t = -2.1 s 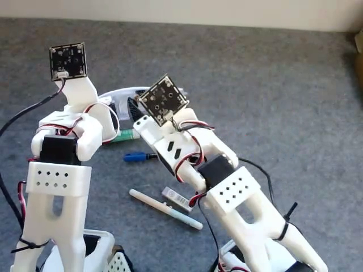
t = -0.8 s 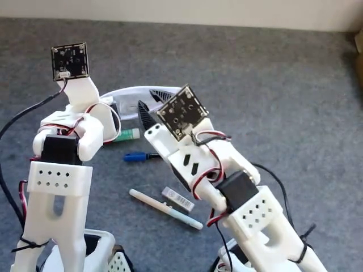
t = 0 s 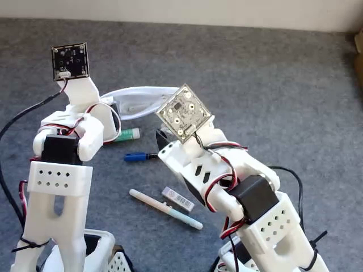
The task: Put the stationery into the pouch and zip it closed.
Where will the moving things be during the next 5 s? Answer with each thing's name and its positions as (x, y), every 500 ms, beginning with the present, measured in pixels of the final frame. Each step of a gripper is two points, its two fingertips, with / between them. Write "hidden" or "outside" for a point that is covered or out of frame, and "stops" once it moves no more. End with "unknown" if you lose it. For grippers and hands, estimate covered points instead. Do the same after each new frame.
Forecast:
right gripper: (157, 130)/(168, 120) (147, 169)/(157, 157) (135, 187)/(143, 174) (135, 196)/(142, 183) (137, 200)/(144, 189) (141, 205)/(147, 193) (143, 204)/(149, 194) (145, 201)/(147, 196) (143, 198)/(145, 193) (143, 194)/(146, 189) (140, 187)/(146, 180)

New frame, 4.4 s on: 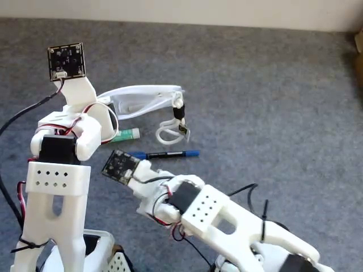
pastel pink and blue pen: hidden hidden hidden (161, 186) (155, 175) (158, 158) (164, 146) (173, 142) (170, 135) (157, 122) (146, 108)
right gripper: (143, 196)/(146, 190) (141, 189)/(146, 182) (138, 182)/(146, 173) (136, 175)/(145, 165) (133, 164)/(143, 154) (141, 149)/(153, 138) (152, 140)/(166, 130) (166, 141)/(183, 131) (163, 134)/(183, 125) (145, 120)/(162, 110) (133, 103)/(149, 93)

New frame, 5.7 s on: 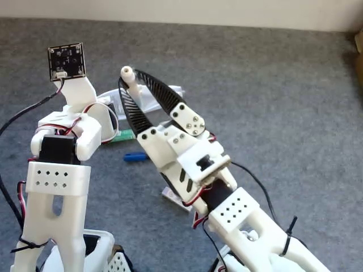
pastel pink and blue pen: (133, 88) (132, 94) (134, 107) (143, 101) (138, 107) stops
right gripper: (120, 78)/(134, 70) (119, 84)/(132, 77) (124, 104)/(135, 97) (137, 96)/(151, 86) (137, 100)/(156, 86) (145, 109)/(163, 94) (148, 127)/(166, 111) (152, 145)/(169, 129) (152, 166)/(168, 149) (147, 192)/(162, 175) (155, 201)/(168, 184)

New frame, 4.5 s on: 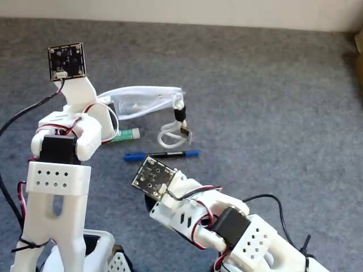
right gripper: (147, 192)/(162, 175) (155, 201)/(168, 184) (162, 206)/(174, 190) (167, 204)/(178, 189) (170, 202)/(178, 191) (171, 201)/(177, 192) (170, 199)/(176, 190) (167, 194)/(173, 186) (166, 193)/(172, 184) (158, 187)/(165, 178) (152, 185)/(159, 176)

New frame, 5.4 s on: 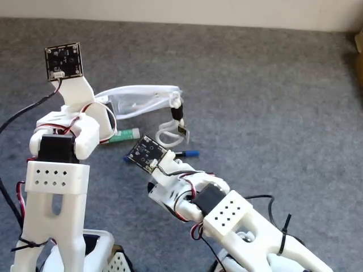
white mesh zipper pouch: (139, 101) (139, 101) (139, 101) (139, 101) (139, 101) (139, 101) (139, 102) (139, 102) (139, 103) (141, 108) (142, 112)
lavender eraser with barcode: hidden hidden hidden (155, 168) (148, 154) (136, 127) (131, 110) (132, 100) (132, 94) (135, 103) (137, 111)
right gripper: (151, 184)/(158, 175) (148, 180)/(156, 171) (146, 176)/(154, 166) (141, 167)/(150, 156) (133, 151)/(145, 140) (121, 125)/(135, 113) (115, 107)/(131, 94) (117, 95)/(132, 84) (117, 88)/(132, 78) (119, 98)/(133, 88) (122, 106)/(134, 96)

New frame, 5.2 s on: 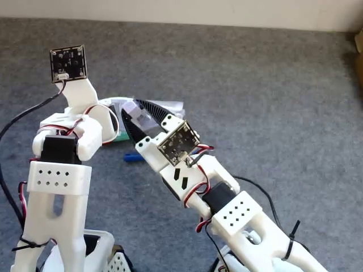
white mesh zipper pouch: (143, 114) (147, 112) (147, 112) (142, 106) (136, 101) (119, 89) stops
lavender eraser with barcode: (138, 114) (136, 109) (134, 107) (131, 105) (126, 103) hidden hidden hidden hidden hidden hidden
left gripper: (105, 111)/(108, 114) (109, 110)/(113, 113) (109, 110)/(113, 113) (104, 108)/(107, 111) (99, 107)/(102, 109) (86, 104)/(89, 107) stops
right gripper: (123, 109)/(135, 99) (130, 118)/(147, 101) (131, 118)/(147, 101) (138, 135)/(155, 117) (141, 164)/(157, 144) (137, 185)/(149, 166) (131, 171)/(142, 154) (141, 173)/(151, 157) (142, 167)/(153, 152) (143, 164)/(151, 152) (145, 164)/(149, 157)

